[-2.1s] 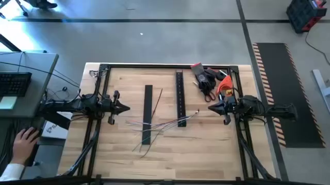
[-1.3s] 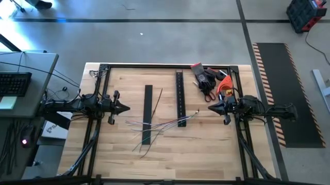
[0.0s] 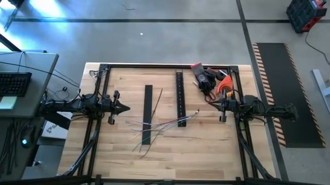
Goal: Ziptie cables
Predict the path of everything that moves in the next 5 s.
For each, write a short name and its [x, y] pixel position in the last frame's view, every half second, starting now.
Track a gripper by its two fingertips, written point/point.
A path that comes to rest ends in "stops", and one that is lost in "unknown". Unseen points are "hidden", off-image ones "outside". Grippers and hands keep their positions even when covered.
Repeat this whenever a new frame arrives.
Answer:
bundle of multicolored wires: [160, 126] [160, 126] [160, 126] [160, 126] [160, 126] [160, 124] [160, 122] [152, 119] [138, 113] [153, 146] [161, 150]
robot's left gripper: [130, 109]/[130, 109] [130, 109]/[130, 109] [127, 107]/[127, 107] [130, 111]/[130, 111] [134, 118]/[134, 118] [141, 121]/[141, 121] [143, 122]/[143, 122] [143, 120]/[143, 120] [143, 121]/[143, 121] [139, 120]/[139, 120] [140, 118]/[140, 118]
robot's right gripper: [208, 103]/[208, 103] [210, 92]/[210, 92] [203, 114]/[203, 112] [200, 119]/[199, 113] [195, 119]/[194, 112] [194, 117]/[194, 115] [187, 108]/[187, 108] [170, 105]/[170, 105] [149, 109]/[149, 109] [174, 148]/[174, 148] [197, 145]/[197, 144]

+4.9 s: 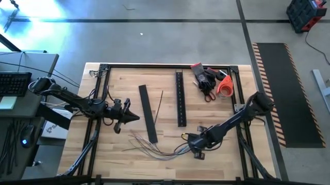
flat black duct cover: [148, 114] [148, 114] [148, 114] [145, 115] [134, 117] [130, 118] [130, 118] [129, 116] [127, 115] [124, 115] [123, 115]
black slotted cable duct: [180, 99] [180, 99] [180, 99] [177, 96] [166, 85] [167, 82] [168, 80] [172, 91] [176, 92] [180, 92] [183, 91]
thin black zip tie: [159, 108] [159, 108] [159, 108] [159, 102] [158, 79] [147, 79] stops
robot's left gripper: [140, 119]/[140, 119] [140, 117]/[140, 117] [142, 118]/[142, 118] [142, 118]/[142, 118] [142, 118]/[142, 118] [142, 118]/[142, 118] [141, 119]/[141, 119] [131, 111]/[131, 111] [126, 105]/[126, 105] [132, 105]/[132, 105] [138, 90]/[139, 92]
robot's right gripper: [197, 145]/[197, 145] [193, 132]/[193, 125] [180, 109]/[185, 102] [180, 102]/[181, 101] [171, 83]/[171, 83] [174, 83]/[174, 83] [175, 76]/[175, 76] [179, 89]/[179, 89] [183, 94]/[183, 94] [188, 91]/[189, 88] [175, 97]/[177, 91]

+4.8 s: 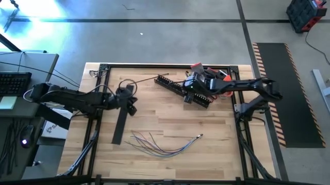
thin black zip tie: [150, 79] [150, 79] [150, 79] [149, 76] [147, 72] [147, 74] [147, 74] [145, 76] [146, 89] [151, 122] [155, 134]
robot's left gripper: [137, 97]/[138, 98] [132, 83]/[134, 85] [135, 82]/[136, 84] [134, 82]/[134, 82] [134, 75]/[134, 75] [132, 76]/[133, 77] [132, 78]/[132, 78] [133, 75]/[133, 75] [138, 85]/[138, 85] [144, 102]/[144, 102] [151, 108]/[151, 108]
robot's right gripper: [183, 90]/[185, 84] [170, 107]/[171, 101] [169, 113]/[170, 106] [169, 114]/[170, 108] [169, 116]/[170, 110] [168, 116]/[169, 110] [168, 116]/[169, 110] [168, 117]/[169, 111] [169, 120]/[170, 113] [170, 134]/[170, 126] [173, 148]/[171, 141]

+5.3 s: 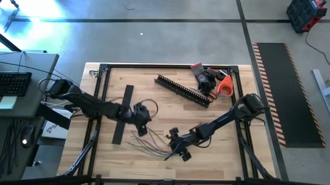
thin black zip tie: [157, 136] [161, 138] [164, 141] [166, 142] [167, 143] [170, 143] [179, 146] [194, 150] [210, 155] [203, 154] [187, 145]
robot's left gripper: [152, 121]/[152, 121] [156, 136]/[156, 136] [160, 134]/[160, 134] [161, 135]/[161, 135] [161, 136]/[161, 136] [162, 135]/[162, 135] [164, 139]/[164, 139] [163, 138]/[163, 138] [163, 138]/[163, 138] [164, 138]/[164, 138] [167, 142]/[166, 144]
robot's right gripper: [172, 151]/[169, 145] [173, 149]/[171, 145] [170, 141]/[170, 138] [171, 141]/[171, 140] [175, 142]/[176, 137] [174, 140]/[174, 139] [185, 132]/[185, 132] [213, 149]/[213, 149] [240, 164]/[240, 164] [222, 155]/[222, 155] [206, 148]/[206, 148]

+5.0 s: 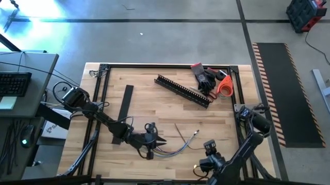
bundle of multicolored wires: [163, 149] [164, 149] [164, 149] [165, 149] [165, 145] [164, 141] [164, 141] [164, 140] stops
thin black zip tie: [187, 145] [180, 146] [171, 147] [167, 147] [165, 140] [163, 130] [160, 129] [156, 128] stops
robot's left gripper: [167, 142]/[166, 144] [165, 145]/[165, 150] [165, 143]/[165, 148] [160, 145]/[160, 148] [163, 143]/[163, 145] [164, 139]/[165, 141] [168, 146]/[168, 148] [170, 146]/[170, 148] [170, 143]/[170, 149] [169, 149]/[168, 154] [171, 144]/[171, 148]
robot's right gripper: [206, 148]/[206, 148] [199, 153]/[199, 153] [189, 151]/[189, 151] [182, 157]/[182, 157] [190, 142]/[190, 142] [178, 147]/[178, 147] [173, 145]/[173, 145] [173, 146]/[173, 146] stops

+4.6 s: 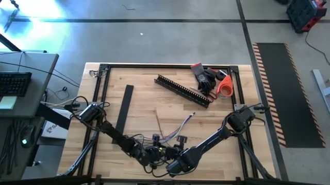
bundle of multicolored wires: [163, 138] [163, 138] [163, 138] [163, 138] [162, 138] [162, 137] [161, 132] [160, 129] stops
thin black zip tie: [160, 128] [157, 127] [154, 128] [151, 130] [148, 132] [147, 131] [151, 129] [154, 128] stops
robot's left gripper: [169, 147]/[168, 152] [171, 144]/[171, 148] [168, 144]/[168, 144] [162, 143]/[162, 143] [159, 143]/[159, 143] [161, 141]/[161, 141] [168, 133]/[168, 133] [177, 134]/[177, 134] [175, 140]/[175, 140] [174, 144]/[174, 144] [171, 150]/[171, 150]
robot's right gripper: [173, 148]/[173, 148] [172, 148]/[172, 148] [173, 147]/[174, 144] [174, 145]/[174, 140] [169, 146]/[168, 139] [171, 140]/[169, 134] [167, 130]/[167, 130] [173, 118]/[173, 118] [166, 128]/[166, 128] [170, 127]/[169, 121] [155, 122]/[154, 120]

